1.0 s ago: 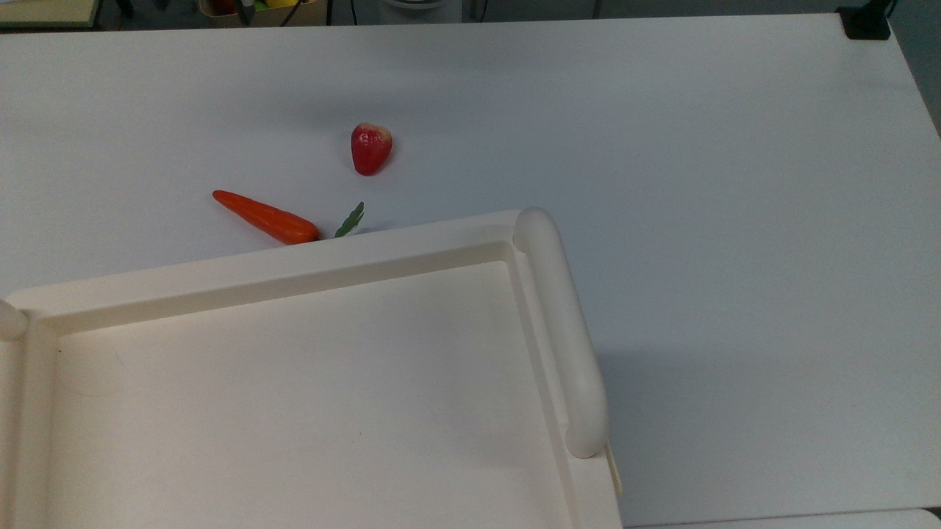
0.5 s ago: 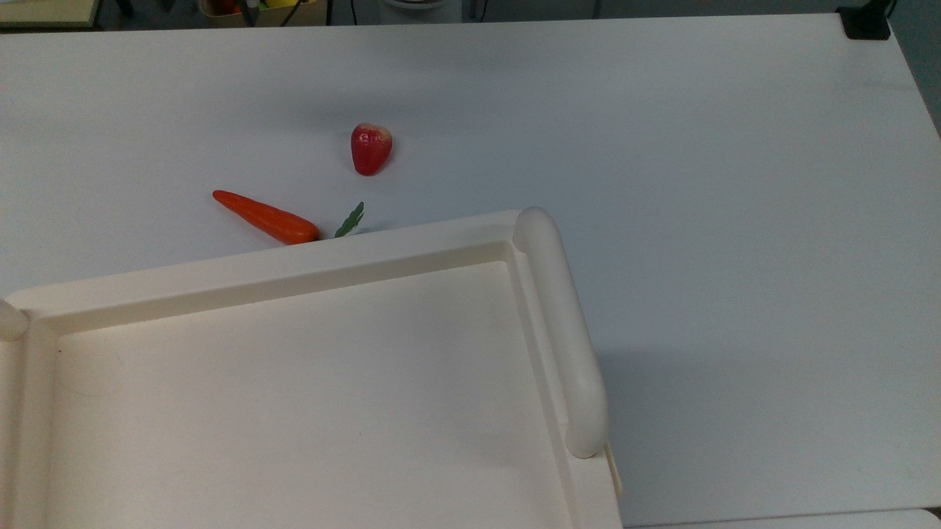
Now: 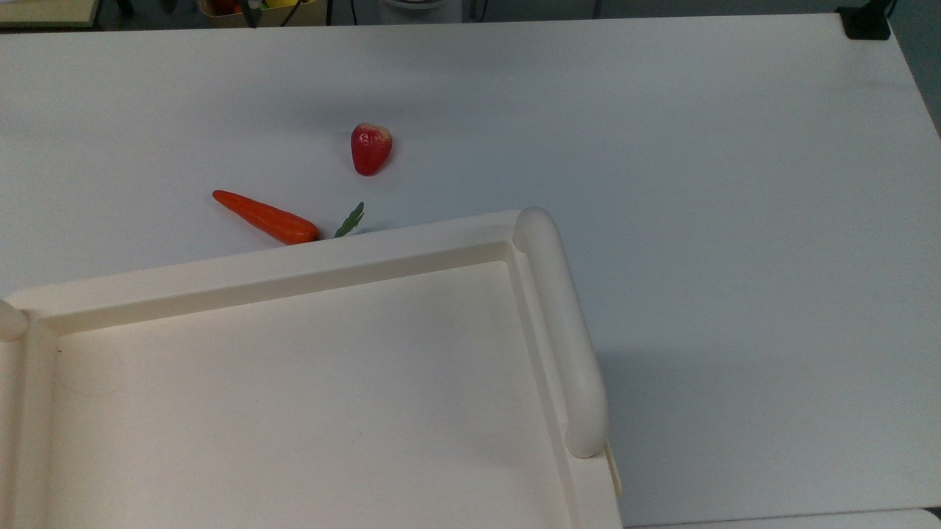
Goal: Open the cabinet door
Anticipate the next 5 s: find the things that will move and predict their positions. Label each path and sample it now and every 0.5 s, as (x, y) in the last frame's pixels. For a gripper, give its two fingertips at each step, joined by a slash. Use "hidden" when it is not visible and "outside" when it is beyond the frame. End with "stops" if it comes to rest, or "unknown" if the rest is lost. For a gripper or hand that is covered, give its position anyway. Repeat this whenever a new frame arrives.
gripper: (181, 11)/(258, 23) (187, 42)/(265, 52) (247, 108)/(331, 111) (299, 209)/(388, 212) (361, 237)/(439, 235) (373, 257)/(441, 255) (408, 262)/(472, 259) (430, 278)/(459, 276) (437, 289)/(467, 288) (432, 299)/(476, 297) (442, 299)/(476, 298)

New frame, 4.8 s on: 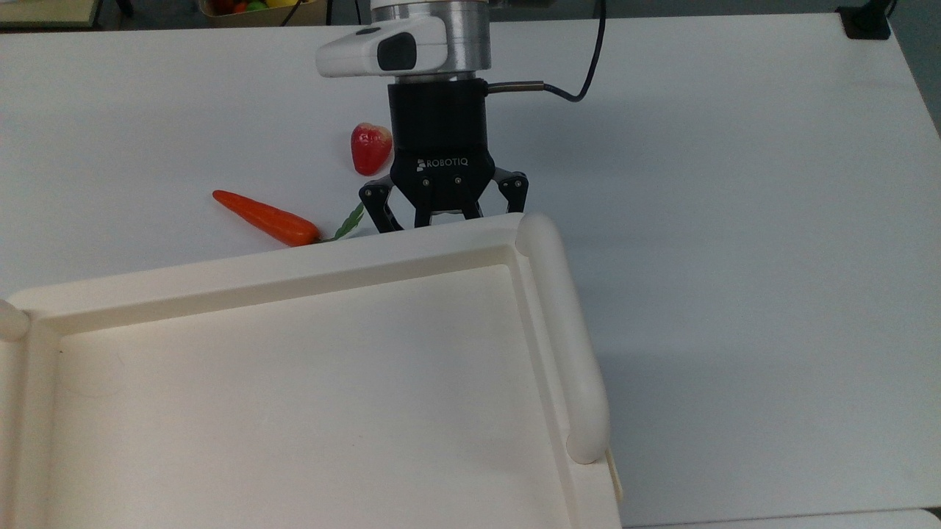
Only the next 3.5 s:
cream cabinet door: hidden hidden (300, 285) (285, 251) (229, 199) (153, 186) (101, 194) (72, 203)
gripper: (433, 299)/(476, 297) (451, 299)/(471, 298) (448, 290)/(468, 289) (398, 205)/(423, 204) (241, 89)/(322, 88) (206, 7)/(286, 9) (233, 24)/(313, 30) (228, 21)/(307, 28)

